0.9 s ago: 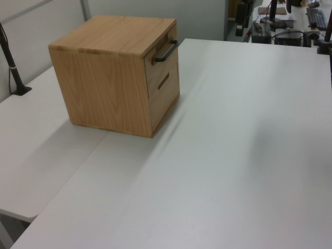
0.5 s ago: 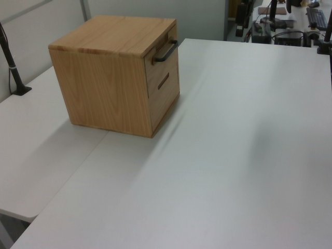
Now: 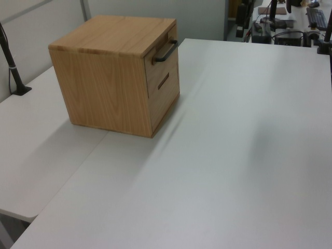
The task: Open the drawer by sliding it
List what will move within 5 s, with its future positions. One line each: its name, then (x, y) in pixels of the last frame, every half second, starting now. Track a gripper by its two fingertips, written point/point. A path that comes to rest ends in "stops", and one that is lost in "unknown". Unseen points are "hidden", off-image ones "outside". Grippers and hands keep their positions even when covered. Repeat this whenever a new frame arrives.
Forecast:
wooden drawer with black handle: (136, 59) (136, 59) (136, 59) (136, 59) (136, 59) (136, 59) (136, 59) (136, 59) (145, 60) (161, 61) (174, 63)
gripper: (245, 29)/(239, 37) (241, 32)/(228, 37) (226, 30)/(203, 26) (213, 33)/(191, 24) (194, 47)/(180, 39) (183, 54)/(173, 47) (179, 55)/(169, 48) (174, 51)/(171, 48) (182, 52)/(179, 50) (203, 53)/(199, 52) (218, 55)/(214, 54)

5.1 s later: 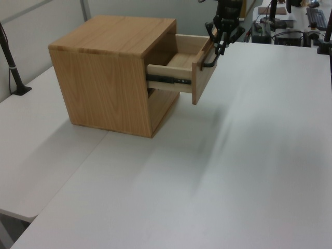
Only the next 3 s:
wooden drawer with black handle: (177, 63) (188, 65) stops
gripper: (221, 55)/(217, 54) (233, 56)/(229, 56) (238, 58)/(226, 59) (248, 37)/(224, 38) (265, 17)/(253, 24) (256, 19)/(248, 29) (254, 26)/(243, 34)

